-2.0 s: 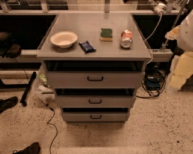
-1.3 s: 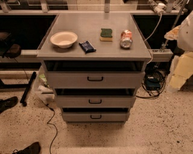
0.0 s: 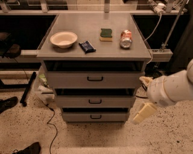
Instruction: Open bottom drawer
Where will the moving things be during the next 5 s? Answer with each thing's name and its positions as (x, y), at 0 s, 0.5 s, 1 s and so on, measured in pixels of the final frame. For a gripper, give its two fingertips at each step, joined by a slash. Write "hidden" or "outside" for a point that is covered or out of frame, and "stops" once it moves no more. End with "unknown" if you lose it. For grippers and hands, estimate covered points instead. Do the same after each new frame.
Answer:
white robot gripper with yellow fingers: (140, 78)/(134, 122) (133, 82)/(123, 124) (129, 85)/(119, 124) (127, 88)/(119, 125) (126, 92)/(119, 126) (124, 98)/(118, 129) (123, 103)/(117, 131) (119, 106)/(114, 133) (118, 107)/(113, 134) (117, 108)/(112, 133) (115, 109)/(110, 132)

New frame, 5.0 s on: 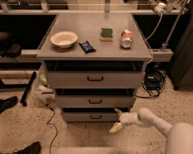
gray drawer with black handle: (96, 113) (96, 113) (96, 113) (96, 113) (96, 114) (95, 116) (95, 118) stops
white robot gripper with yellow fingers: (115, 109)/(110, 132) (114, 109)/(109, 130) (115, 109)/(109, 129) (116, 108)/(109, 127) (115, 111)/(110, 123) (114, 113)/(111, 123) (117, 114)/(112, 129) (119, 111)/(113, 131) (119, 112)/(113, 133) (121, 115)/(115, 135) (120, 118)/(115, 132)

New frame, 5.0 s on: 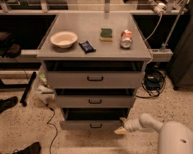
gray drawer with black handle: (95, 118) (95, 121) (95, 124) (95, 123) (95, 123) (96, 123) (96, 124) (96, 127) (96, 129) stops
white robot gripper with yellow fingers: (120, 118)/(115, 132) (119, 123)/(116, 132) (117, 128)/(117, 132) (117, 128)/(117, 131) (117, 127)/(116, 131) (121, 126)/(117, 143) (123, 128)/(118, 149) (122, 134)/(120, 146) (121, 140)/(121, 144) (122, 141)/(121, 145) (122, 142)/(122, 146)

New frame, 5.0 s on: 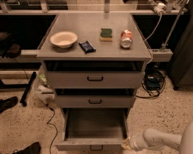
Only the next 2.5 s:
white robot gripper with yellow fingers: (122, 142)/(122, 146) (123, 142)/(122, 146) (128, 139)/(126, 146) (136, 132)/(131, 147) (146, 126)/(137, 148) (152, 122)/(141, 149)

